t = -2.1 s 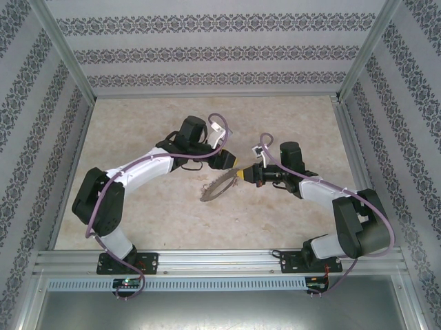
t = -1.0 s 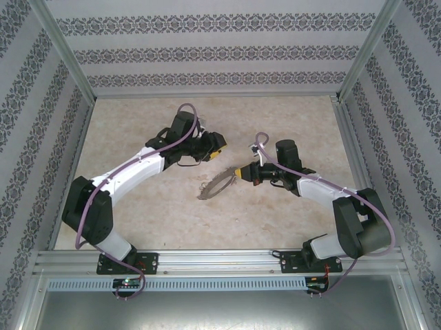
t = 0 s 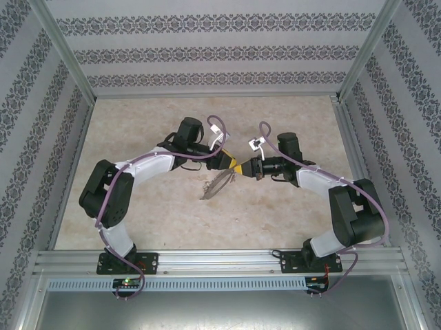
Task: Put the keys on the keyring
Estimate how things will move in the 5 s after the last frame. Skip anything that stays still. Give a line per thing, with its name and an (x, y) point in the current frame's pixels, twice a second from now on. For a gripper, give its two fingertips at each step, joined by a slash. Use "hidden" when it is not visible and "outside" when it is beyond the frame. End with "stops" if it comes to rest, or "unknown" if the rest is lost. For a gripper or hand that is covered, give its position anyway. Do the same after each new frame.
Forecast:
large metal keyring plate with small rings: (218, 182) (220, 182) (221, 181) (222, 180) (222, 180) (223, 181) (224, 181) (227, 180) (230, 178) stops
robot's right gripper: (235, 169)/(235, 169) (237, 166)/(237, 166) (236, 165)/(237, 165) (236, 165)/(236, 165) (236, 165)/(236, 165) (237, 165)/(237, 165) (237, 165)/(238, 164) (246, 168)/(249, 167) (239, 170)/(243, 169) (241, 166)/(243, 166) (239, 165)/(239, 165)

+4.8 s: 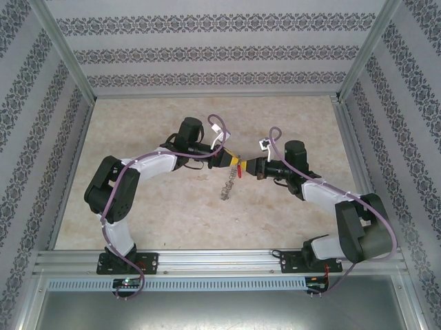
robot's left gripper: (237, 161)/(237, 161) (237, 160)/(237, 160) (238, 159)/(238, 159) (238, 158)/(238, 158) (238, 159)/(238, 159) (237, 159)/(237, 159) (237, 159)/(237, 159) (237, 159)/(238, 159) (237, 159)/(238, 159) (237, 159)/(238, 159) (235, 148)/(236, 150)
robot's right gripper: (241, 164)/(242, 164) (235, 172)/(236, 172) (247, 160)/(249, 159) (237, 162)/(240, 161) (241, 159)/(244, 158) (239, 162)/(241, 161) (239, 162)/(240, 161) (241, 160)/(244, 159) (238, 161)/(240, 161) (240, 161)/(240, 161) (243, 155)/(244, 154)

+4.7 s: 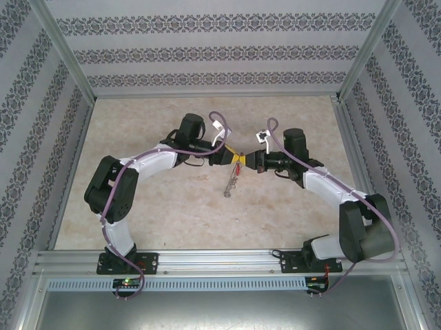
robot's left gripper: (237, 157)/(238, 158) (233, 146)/(233, 148) (231, 155)/(232, 157) (237, 159)/(237, 161) (237, 161)/(237, 163) (237, 162)/(237, 162) (237, 162)/(237, 162) (237, 165)/(237, 165) (236, 161)/(236, 163) (232, 150)/(232, 154) (233, 148)/(233, 152)

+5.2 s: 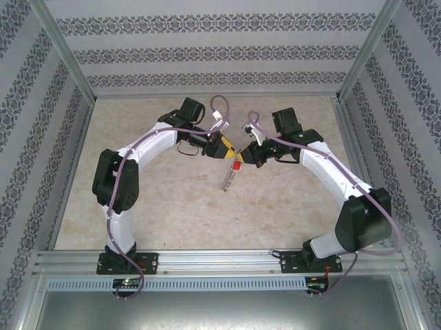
robot's right gripper: (238, 157)/(238, 157) (239, 157)/(239, 157) (239, 158)/(239, 157) (245, 154)/(251, 149) (242, 161)/(248, 160) (239, 157)/(242, 156) (240, 156)/(241, 156) (242, 160)/(245, 159) (249, 155)/(251, 154) (242, 157)/(244, 156) (243, 155)/(243, 155)

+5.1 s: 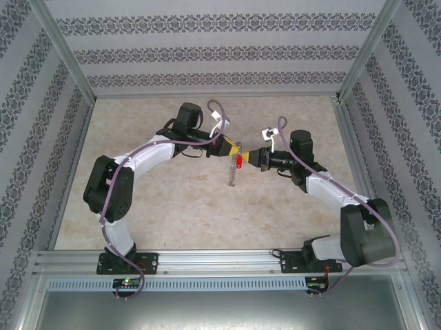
robot's left gripper: (237, 150)/(237, 150) (237, 150)/(238, 150) (238, 149)/(238, 149) (238, 149)/(238, 149) (238, 149)/(238, 149) (237, 149)/(237, 150) (234, 144)/(236, 147) (219, 157)/(222, 161) (225, 165)/(230, 170) (224, 162)/(230, 167) (230, 162)/(231, 163)
robot's right gripper: (243, 155)/(243, 155) (237, 159)/(237, 159) (247, 153)/(250, 151) (240, 151)/(243, 149) (239, 151)/(242, 150) (240, 149)/(240, 149) (240, 150)/(241, 150) (242, 146)/(242, 146) stops

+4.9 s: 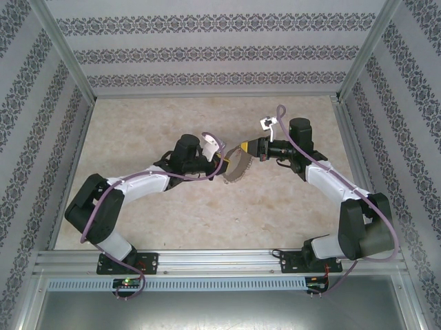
large metal keyring plate with small rings: (236, 164) (233, 158) (231, 152) (234, 141) (234, 134) (232, 131) (236, 128) (238, 126) (239, 126) (236, 128) (229, 136)
red-headed key: (238, 153) (234, 150) (229, 147) hidden hidden hidden hidden hidden hidden hidden hidden
robot's left gripper: (229, 162)/(230, 163) (230, 163)/(231, 163) (225, 153)/(226, 154) (222, 147)/(223, 148) (226, 144)/(226, 144) (228, 135)/(229, 135) (228, 132)/(228, 133) (230, 131)/(230, 132) (229, 131)/(230, 132) (227, 133)/(227, 133) (225, 140)/(225, 140)
robot's right gripper: (242, 146)/(242, 146) (242, 145)/(242, 145) (241, 144)/(245, 142) (247, 150)/(254, 149) (253, 151)/(261, 151) (250, 153)/(259, 150) (245, 154)/(252, 149) (243, 147)/(249, 141) (243, 142)/(246, 139) (245, 142)/(245, 142) (244, 155)/(244, 155)

